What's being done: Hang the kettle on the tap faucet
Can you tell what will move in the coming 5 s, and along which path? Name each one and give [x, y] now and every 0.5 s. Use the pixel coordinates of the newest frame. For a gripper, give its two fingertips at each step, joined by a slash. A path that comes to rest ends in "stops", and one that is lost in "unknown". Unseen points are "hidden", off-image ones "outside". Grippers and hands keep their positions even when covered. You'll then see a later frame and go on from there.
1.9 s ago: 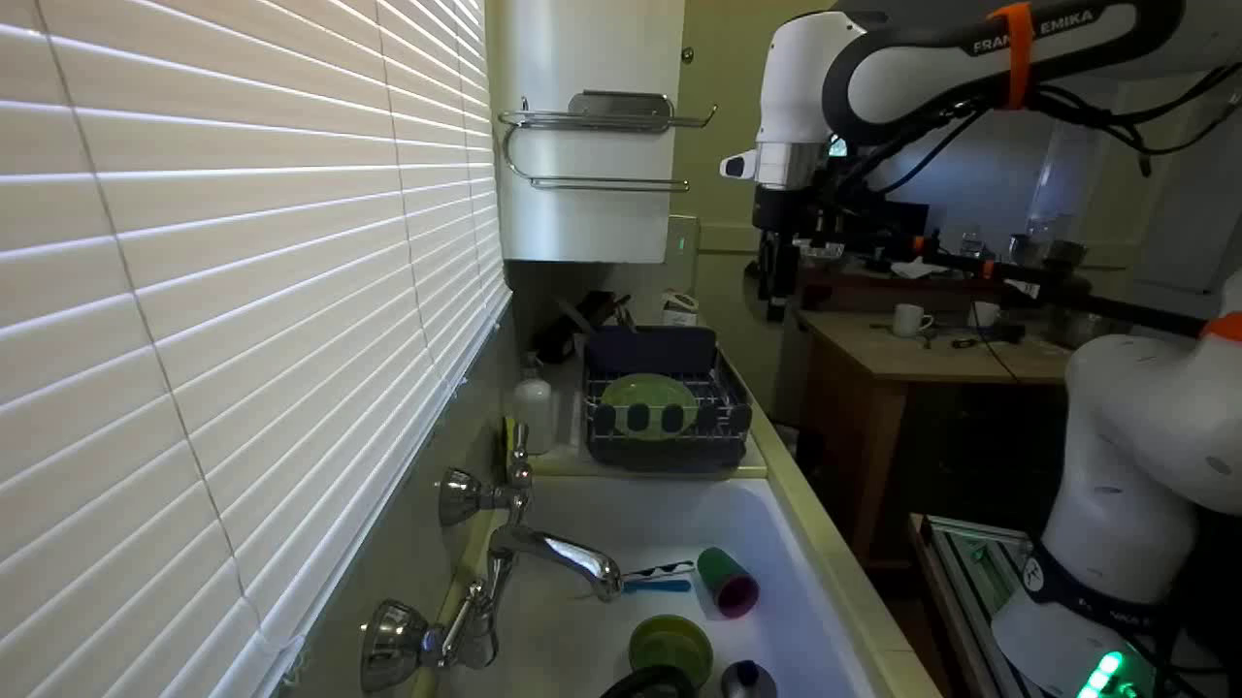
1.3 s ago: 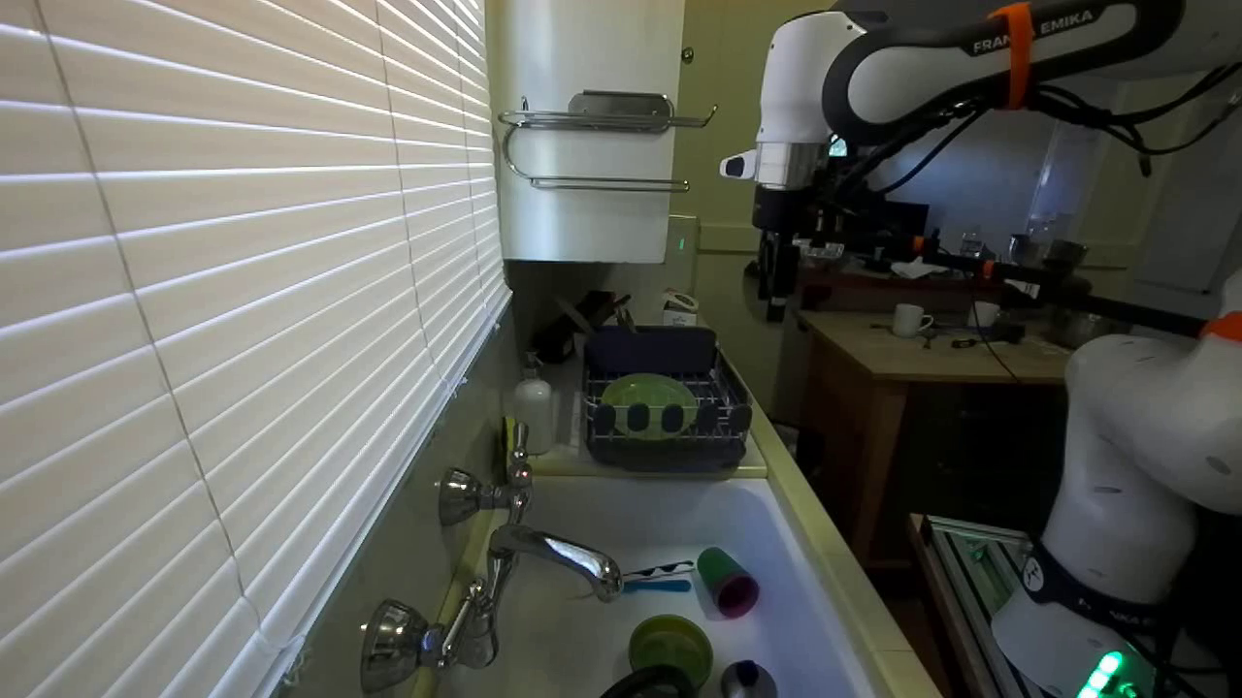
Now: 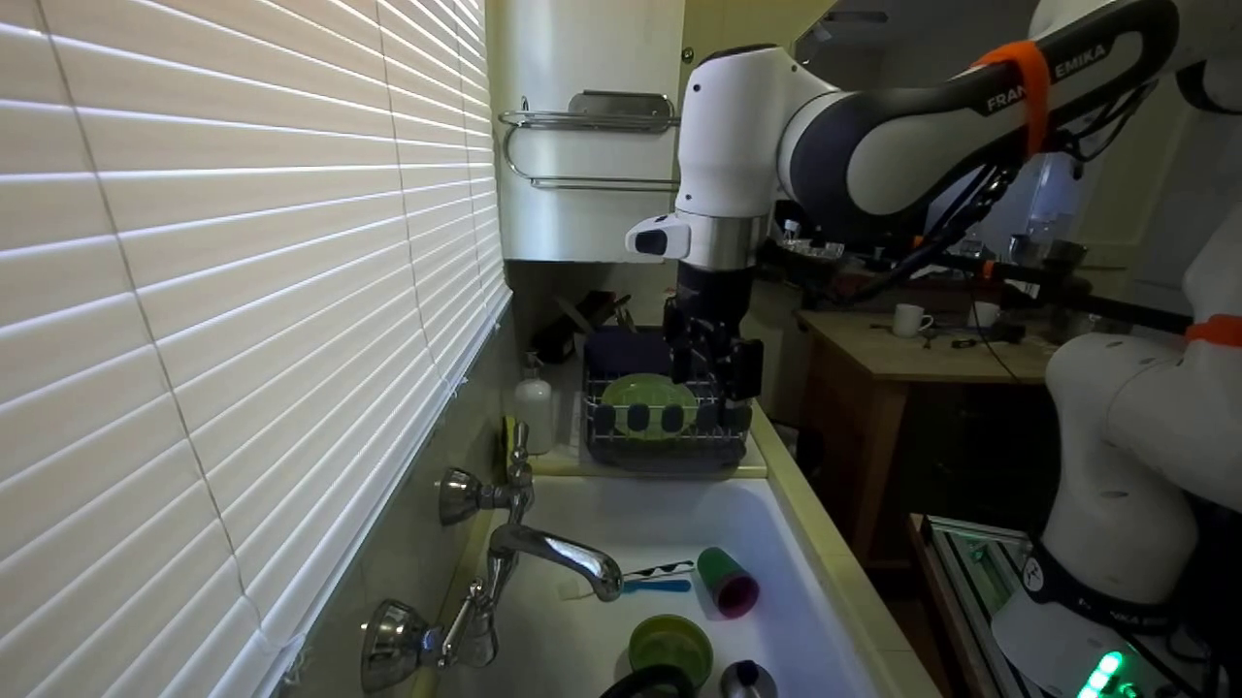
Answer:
gripper: [681, 382]/[723, 420] [677, 443]/[727, 491] [679, 500]/[727, 558] [662, 501]/[707, 560] [652, 558]/[701, 625] [661, 573]/[711, 641] [666, 588]/[719, 653] [660, 604]/[714, 669] [651, 636]/outside [654, 672]/outside [658, 682]/outside

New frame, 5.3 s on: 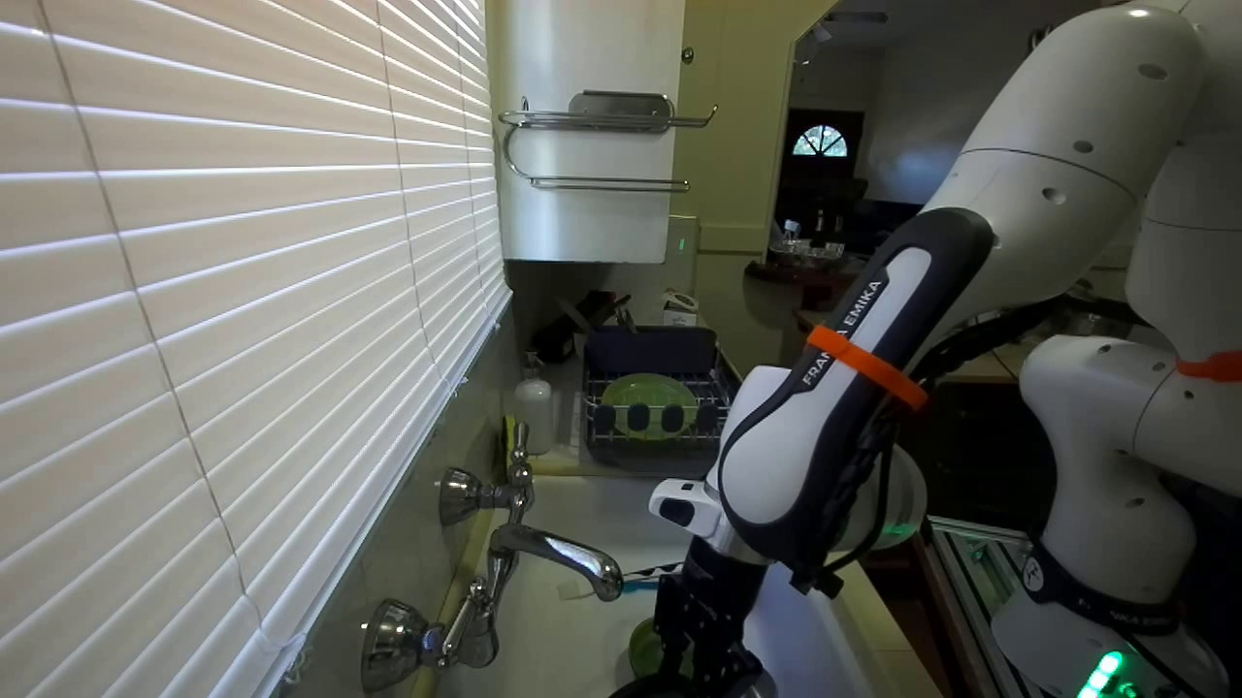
steel kettle with black handle: [654, 692] [662, 695] [673, 696] [658, 688] [663, 683] [692, 683] [695, 680] [675, 672] [658, 664] [644, 655] [631, 646]
gripper: [664, 690]/outside outside outside [687, 676]/[699, 693] [702, 661]/[718, 677] [715, 645]/[733, 657] [726, 660]/[743, 673] [711, 634]/[728, 646] [690, 611]/[706, 622] [679, 586]/[696, 595] [666, 565]/[683, 573]

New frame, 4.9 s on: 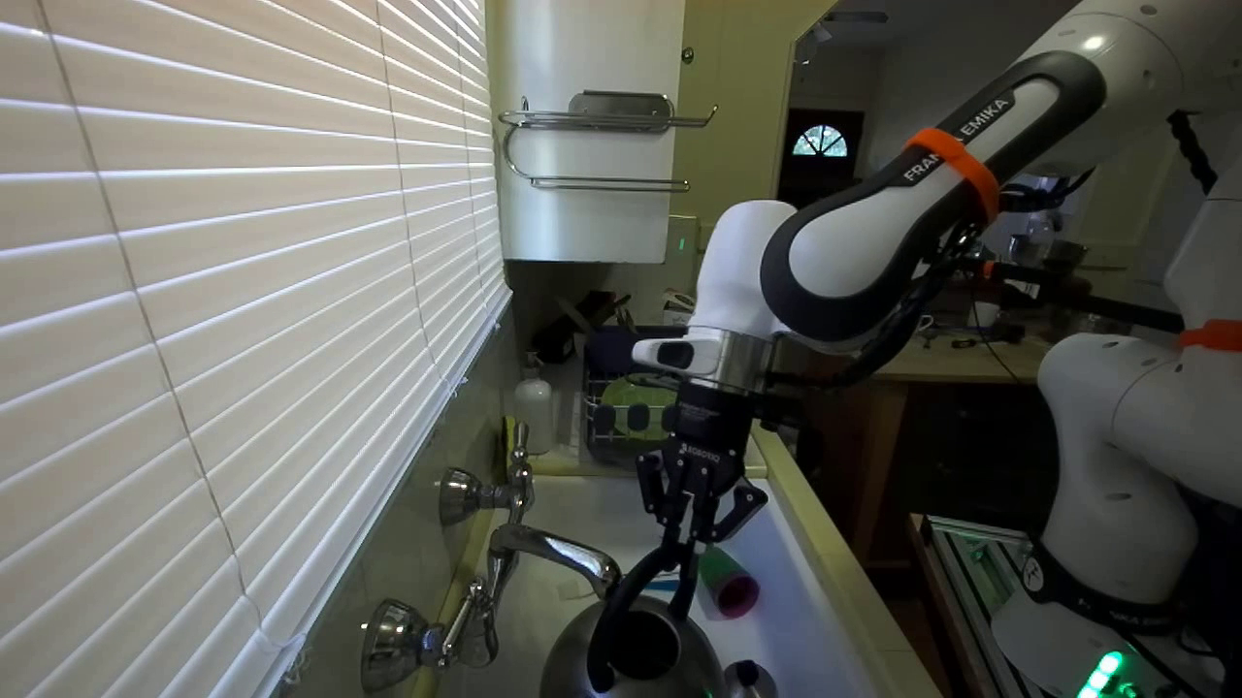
steel kettle with black handle: [633, 648] [609, 628] [597, 616] [598, 618] [602, 626] [588, 630] [575, 633] [562, 636] [558, 635] [557, 629] [556, 625]
gripper: [668, 568]/[686, 576] [648, 542]/[665, 551] [635, 512]/[651, 520] [644, 526]/[661, 533] [641, 530]/[658, 537] [630, 522]/[646, 528] [613, 537]/[630, 542] [591, 543]/[607, 548] [582, 544]/[608, 552] [564, 541]/[631, 558] [550, 512]/[611, 541]

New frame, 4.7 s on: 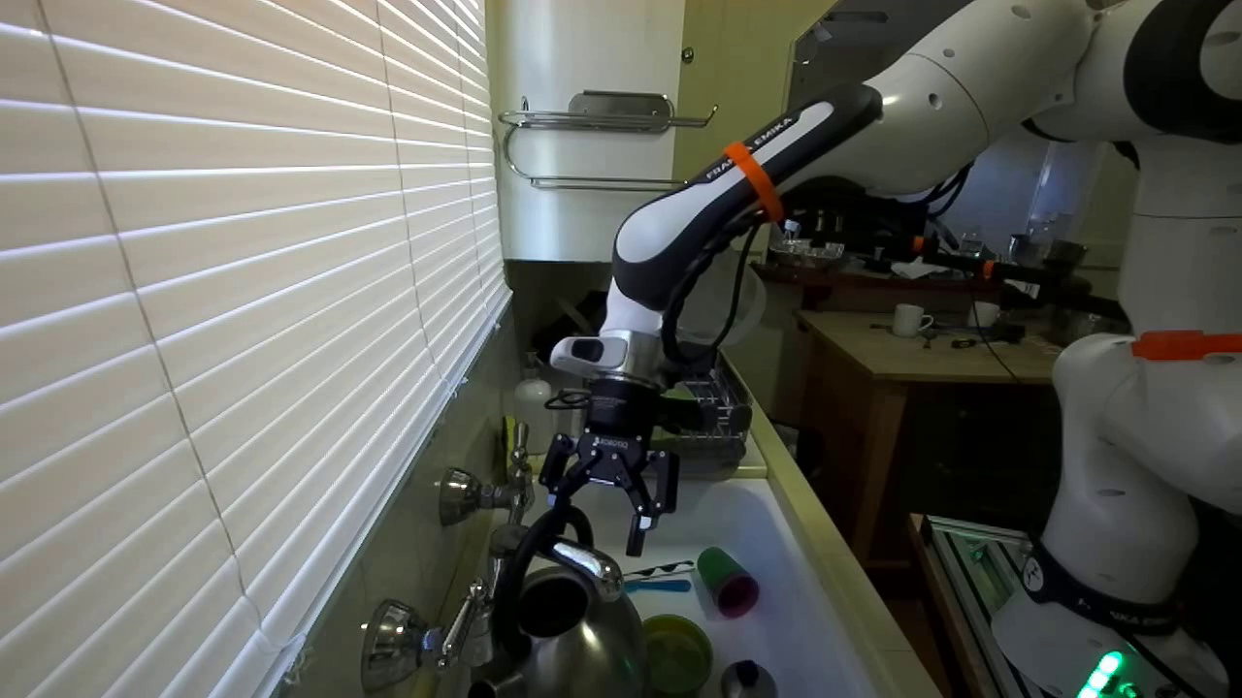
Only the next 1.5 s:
gripper: [560, 537]/[633, 556] [553, 499]/[609, 533] [595, 486]/[644, 525] [677, 494]/[727, 536]

